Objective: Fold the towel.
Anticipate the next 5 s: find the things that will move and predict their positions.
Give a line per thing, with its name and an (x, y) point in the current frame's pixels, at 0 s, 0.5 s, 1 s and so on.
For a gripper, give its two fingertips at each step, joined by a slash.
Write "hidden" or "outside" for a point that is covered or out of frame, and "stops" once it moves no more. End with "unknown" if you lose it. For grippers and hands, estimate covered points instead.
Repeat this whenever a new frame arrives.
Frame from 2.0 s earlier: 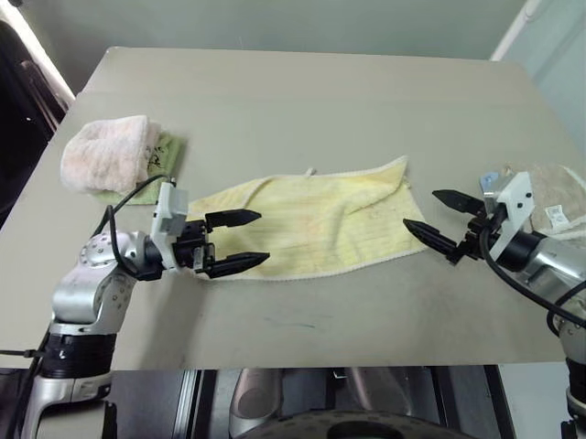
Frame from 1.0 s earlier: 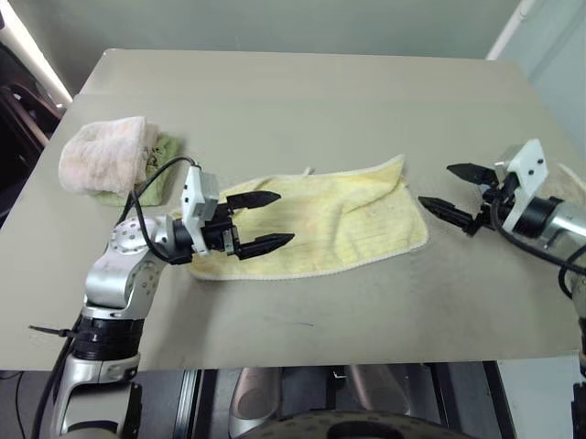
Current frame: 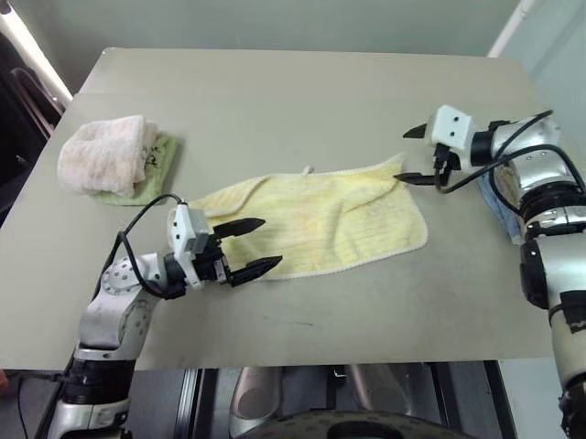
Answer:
yellow towel: (309, 223) (306, 223) (306, 223) (308, 223) (303, 222) (307, 212) (306, 199) (307, 195) (308, 191) (315, 198) (317, 206)
left gripper: (266, 220)/(283, 257) (249, 230)/(269, 265) (244, 228)/(266, 265) (243, 211)/(266, 249) (205, 191)/(229, 229) (196, 178)/(222, 213) (211, 191)/(232, 221) (211, 190)/(222, 204) (212, 170)/(217, 174) (224, 186)/(234, 199) (244, 195)/(253, 212)
right gripper: (403, 136)/(393, 177) (398, 139)/(387, 177) (386, 161)/(383, 175) (408, 164)/(406, 173) (406, 163)/(402, 170) (413, 131)/(408, 141) (418, 107)/(414, 118) (422, 104)/(418, 115) (433, 112)/(429, 122) (439, 128)/(435, 137) (437, 135)/(432, 145)

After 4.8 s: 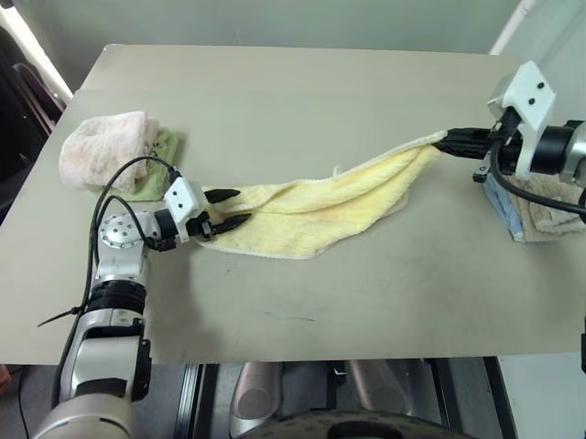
yellow towel: (317, 206) (317, 206) (310, 188) (321, 122) (330, 121) (328, 180) (326, 240) (325, 236) (328, 223) (332, 221) (335, 222)
left gripper: (241, 192)/(252, 214) (248, 199)/(254, 209) (231, 137)/(236, 140) (202, 37)/(207, 40) (191, 54)/(196, 57) (191, 145)/(195, 148) (191, 236)/(194, 239) (197, 215)/(200, 218) (210, 183)/(214, 186) (213, 173)/(220, 181) (205, 162)/(222, 182)
right gripper: (437, 135)/(432, 145) (437, 135)/(433, 145) (446, 128)/(442, 137) (475, 72)/(471, 80) (484, 97)/(479, 104) (472, 194)/(468, 201) (460, 292)/(456, 298) (467, 254)/(462, 260) (458, 218)/(453, 224) (451, 207)/(444, 215) (459, 190)/(440, 212)

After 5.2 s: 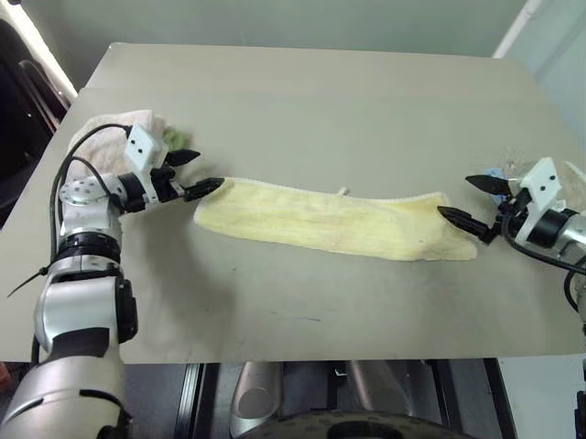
yellow towel: (336, 221) (338, 222) (339, 222) (338, 221) (343, 222) (357, 225) (370, 221) (375, 217) (358, 218) (331, 224) (326, 224)
left gripper: (201, 154)/(224, 179) (252, 169)/(267, 200) (292, 183)/(302, 219) (306, 192)/(316, 229) (309, 192)/(319, 229) (314, 189)/(323, 228) (312, 187)/(323, 223) (309, 187)/(320, 223) (303, 187)/(315, 222) (297, 185)/(309, 219) (297, 186)/(309, 221)
right gripper: (465, 178)/(438, 208) (466, 231)/(453, 233) (469, 265)/(467, 247) (458, 261)/(459, 237) (464, 256)/(464, 236) (486, 259)/(484, 246) (503, 237)/(502, 223) (499, 218)/(498, 202) (447, 214)/(443, 202) (378, 231)/(375, 228) (363, 237)/(359, 239)

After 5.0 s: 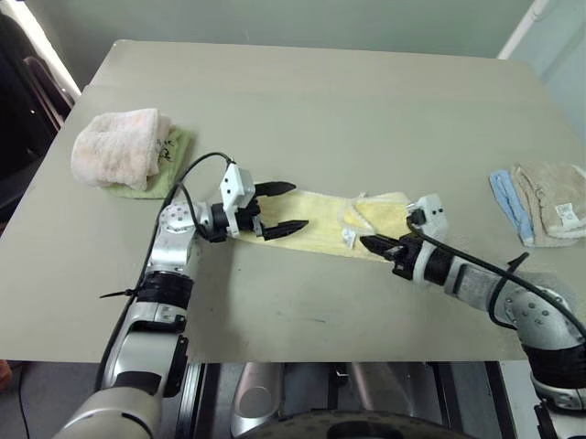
left gripper: (297, 186)/(309, 221) (298, 186)/(310, 220) (319, 198)/(328, 223) (346, 213)/(351, 227) (373, 228)/(374, 230) (362, 237)/(363, 240) (350, 231)/(352, 237) (335, 179)/(345, 201) (266, 190)/(283, 208) (214, 217)/(226, 217) (193, 238)/(208, 222)
right gripper: (363, 237)/(359, 239) (364, 224)/(342, 237) (375, 218)/(357, 228) (389, 209)/(378, 216) (402, 201)/(398, 204) (393, 208)/(390, 210) (389, 209)/(385, 211) (395, 190)/(389, 190) (379, 199)/(361, 221) (367, 200)/(346, 226) (360, 199)/(339, 223)

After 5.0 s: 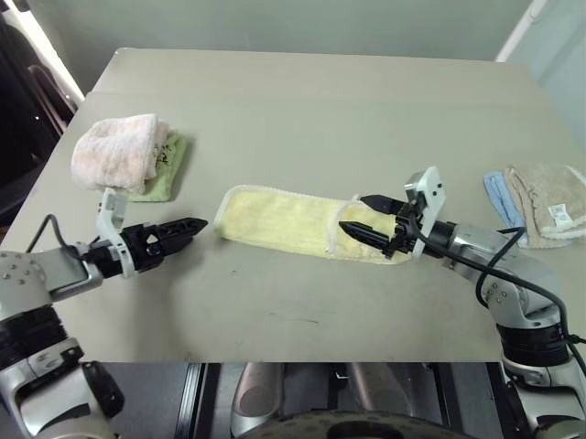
yellow towel: (318, 226) (322, 226) (322, 226) (320, 225) (326, 223) (343, 224) (361, 227) (368, 227) stops
left gripper: (193, 239)/(209, 222) (222, 230)/(234, 209) (233, 229)/(244, 209) (235, 222)/(242, 214) (254, 209)/(259, 205) (312, 211)/(315, 209) (367, 234)/(369, 233) (389, 230)/(392, 228) (394, 230)/(397, 229) (398, 239)/(410, 237) (368, 198)/(383, 205)
right gripper: (360, 198)/(339, 223) (365, 198)/(342, 221) (370, 199)/(346, 221) (372, 197)/(348, 220) (383, 194)/(358, 218) (413, 187)/(384, 208) (438, 184)/(404, 201) (445, 182)/(410, 198) (447, 181)/(411, 196) (449, 176)/(412, 191) (427, 179)/(401, 192)

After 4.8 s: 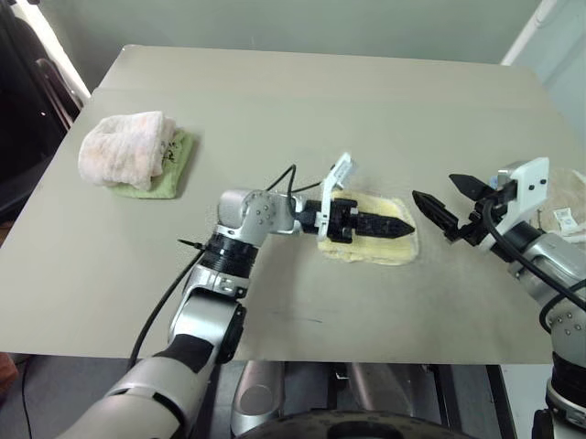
yellow towel: (368, 229) (367, 229) (368, 229) (369, 229) (368, 230) (367, 230) (365, 230) (363, 229) (358, 227) (362, 219) (407, 171)
left gripper: (398, 231)/(416, 229) (333, 159)/(346, 178) (351, 196)/(359, 207) (369, 232)/(371, 237) (366, 230)/(367, 233) (345, 202)/(346, 204) (326, 203)/(327, 205) (317, 222)/(318, 225) (314, 222)/(315, 225) (311, 216)/(312, 219) (313, 210)/(314, 213)
right gripper: (449, 176)/(412, 191) (403, 183)/(388, 192) (390, 192)/(380, 198) (377, 200)/(372, 204) (381, 189)/(369, 196) (415, 182)/(397, 190) (425, 206)/(411, 210) (406, 233)/(396, 233) (390, 231)/(380, 229) (391, 219)/(385, 216) (435, 169)/(431, 163)

